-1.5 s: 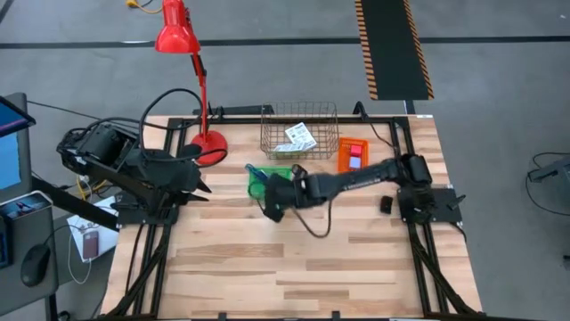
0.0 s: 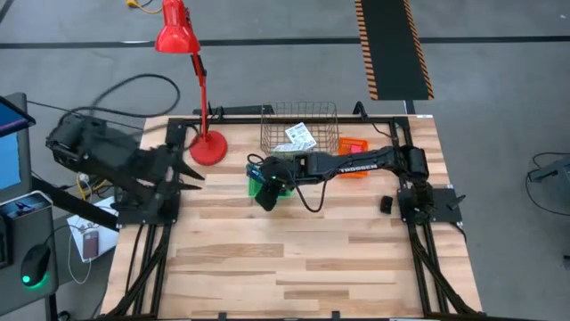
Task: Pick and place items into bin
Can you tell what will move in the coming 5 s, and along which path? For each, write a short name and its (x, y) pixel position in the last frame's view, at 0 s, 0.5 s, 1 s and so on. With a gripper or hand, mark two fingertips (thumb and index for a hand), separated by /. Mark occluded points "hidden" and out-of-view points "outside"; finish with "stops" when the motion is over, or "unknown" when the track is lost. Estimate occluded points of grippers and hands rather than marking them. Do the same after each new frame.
robot's left gripper: (205, 182)/(203, 188) (219, 191)/(217, 197) (221, 203)/(220, 208) (224, 203)/(223, 207) (224, 204)/(223, 209) stops
robot's right gripper: (262, 191)/(266, 185) (262, 217)/(264, 210) (267, 221)/(268, 213) (300, 195)/(299, 186) (343, 179)/(340, 171) (374, 196)/(370, 188) (365, 203)/(361, 196) (358, 203)/(356, 196) stops

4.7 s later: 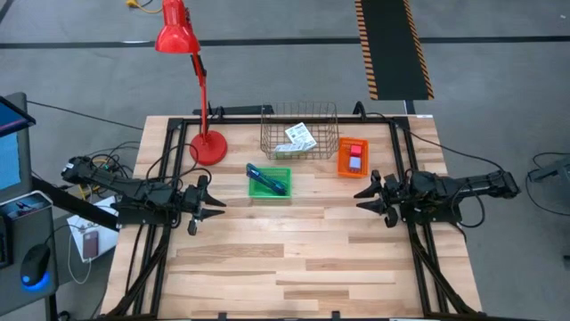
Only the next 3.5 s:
hand on the left: outside outside outside outside outside outside (17, 295)/(6, 284) (30, 277)/(19, 265)

